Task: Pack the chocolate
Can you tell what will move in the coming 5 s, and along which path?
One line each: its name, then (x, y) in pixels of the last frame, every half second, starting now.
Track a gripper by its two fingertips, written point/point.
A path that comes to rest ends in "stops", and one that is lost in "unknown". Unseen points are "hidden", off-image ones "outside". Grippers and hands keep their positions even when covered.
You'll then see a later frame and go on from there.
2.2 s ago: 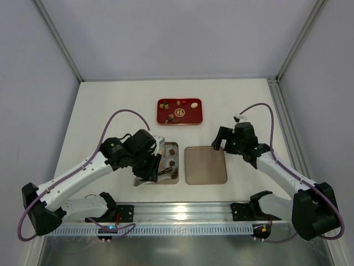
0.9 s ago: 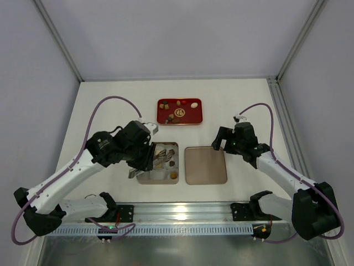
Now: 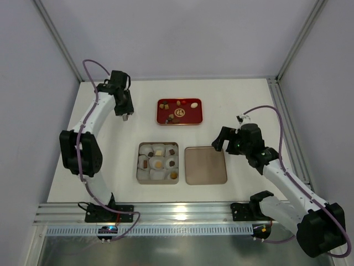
metal tongs: (126, 110) (121, 112) stops
gold square tin lid: (206, 165) (206, 165) (206, 165) (206, 165) (206, 165) (206, 165) (206, 165) (205, 165) (203, 162) (210, 162) (214, 160)
robot's left gripper: (125, 115)/(131, 114) (119, 116)/(125, 115) (117, 121)/(127, 119) (116, 123)/(129, 120) (114, 122)/(130, 118) (120, 108)/(137, 103) (149, 131)/(166, 129) (167, 141)/(183, 142) (179, 147)/(194, 148) (185, 148)/(199, 149) (190, 148)/(203, 149)
robot's right gripper: (213, 144)/(229, 146) (214, 145)/(230, 148) (214, 146)/(230, 148) (214, 146)/(230, 148) (215, 148)/(232, 150) (218, 155)/(232, 158) (220, 159)/(231, 162) (222, 156)/(226, 158) (223, 155)/(224, 155) (232, 157)/(232, 157) (236, 155)/(236, 155)

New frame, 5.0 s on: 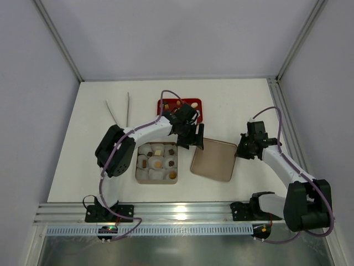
gold square tin lid: (214, 160) (214, 158) (212, 157) (212, 155) (211, 152) (201, 142) (199, 142) (197, 141) stops
robot's left gripper: (190, 148)/(203, 149) (193, 151)/(206, 150) (198, 151)/(207, 150) (203, 148)/(206, 147) (204, 147)/(205, 147) (191, 137)/(192, 136) (187, 136)/(188, 135) (187, 135)/(188, 134) (187, 135)/(188, 134) (186, 136)/(187, 135) (180, 139)/(190, 129)
robot's right gripper: (236, 155)/(236, 155) (236, 155)/(236, 155) (234, 153)/(234, 153) (233, 152)/(234, 153) (227, 149)/(236, 153) (212, 147)/(226, 144) (194, 158)/(207, 148) (193, 156)/(203, 145) (191, 153)/(198, 144) (193, 148)/(194, 146) (194, 145)/(195, 144)

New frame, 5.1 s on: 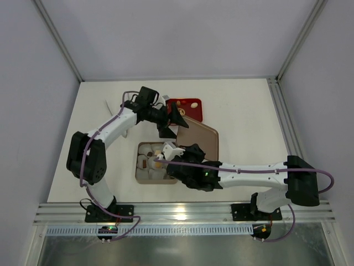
gold square tin lid: (197, 139) (204, 139) hidden (165, 147) (156, 148) (156, 153) (157, 158) (157, 159) (158, 160) (161, 161) (162, 162)
robot's left gripper: (178, 137)/(188, 127) (161, 125)/(171, 114) (136, 126)/(144, 120) (122, 150)/(132, 142) (127, 155)/(138, 146) (129, 157)/(140, 147) (132, 159)/(142, 149) stops
robot's right gripper: (195, 145)/(196, 144) (201, 144)/(202, 143) (194, 133)/(196, 132) (170, 145)/(171, 145) (162, 144)/(162, 145) (160, 148)/(161, 149) (162, 154)/(162, 155) (161, 155)/(162, 156) (164, 156)/(166, 159) (169, 158)/(171, 161) (173, 160)/(176, 163)

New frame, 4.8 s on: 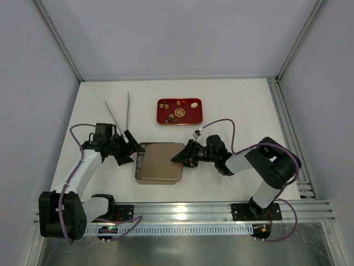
gold tin box of chocolates in paper cups: (157, 163) (157, 163) (157, 163) (157, 163) (159, 163) (161, 163) (163, 162) stops
robot's left gripper: (133, 160)/(144, 150) (133, 160)/(144, 151) (134, 161)/(144, 151) (135, 162)/(146, 153) (137, 164)/(148, 155) (139, 165)/(150, 156) (142, 167)/(152, 158) (143, 168)/(154, 159) (145, 169)/(156, 160) (145, 169)/(156, 160) (145, 166)/(157, 157)
robot's right gripper: (172, 160)/(174, 163) (174, 161)/(178, 163) (177, 164)/(181, 167) (175, 158)/(177, 160) (174, 153)/(178, 155) (173, 149)/(179, 152) (172, 148)/(180, 150) (170, 147)/(180, 149) (168, 146)/(180, 147) (165, 145)/(180, 146) (168, 142)/(184, 143)

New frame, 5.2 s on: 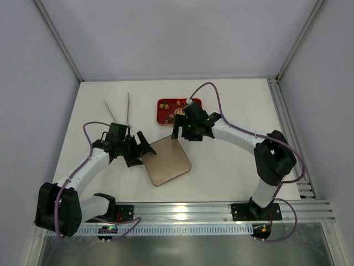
robot's left gripper: (143, 162)/(155, 153) (135, 158)/(148, 149) (137, 142)/(150, 134) (144, 142)/(155, 134) (147, 143)/(156, 137) (149, 143)/(157, 138) (145, 138)/(154, 132) (136, 128)/(148, 120) (132, 155)/(145, 146) (136, 161)/(149, 152) (139, 160)/(150, 151)
robot's right gripper: (172, 138)/(189, 140) (185, 145)/(202, 147) (182, 173)/(194, 171) (176, 182)/(182, 180) (171, 181)/(177, 179) (169, 180)/(175, 178) (169, 180)/(177, 177) (176, 165)/(188, 162) (176, 142)/(191, 141) (168, 135)/(182, 135) (168, 137)/(181, 137)

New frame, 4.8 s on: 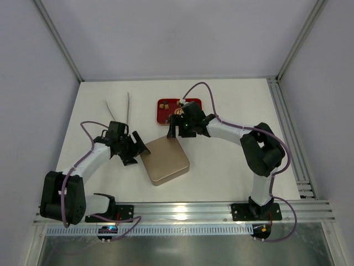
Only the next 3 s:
gold square tin lid: (164, 158) (164, 158) (166, 157) (170, 157) stops
robot's left gripper: (137, 161)/(149, 152) (140, 159)/(150, 151) (143, 157)/(153, 149) (150, 149)/(162, 143) (152, 149)/(164, 143) (145, 141)/(160, 136) (134, 134)/(150, 131)
robot's right gripper: (168, 137)/(181, 137) (167, 137)/(178, 138) (175, 143)/(181, 144) (184, 153)/(190, 154) (186, 155)/(195, 156) (192, 141)/(203, 142) (206, 125)/(221, 127)

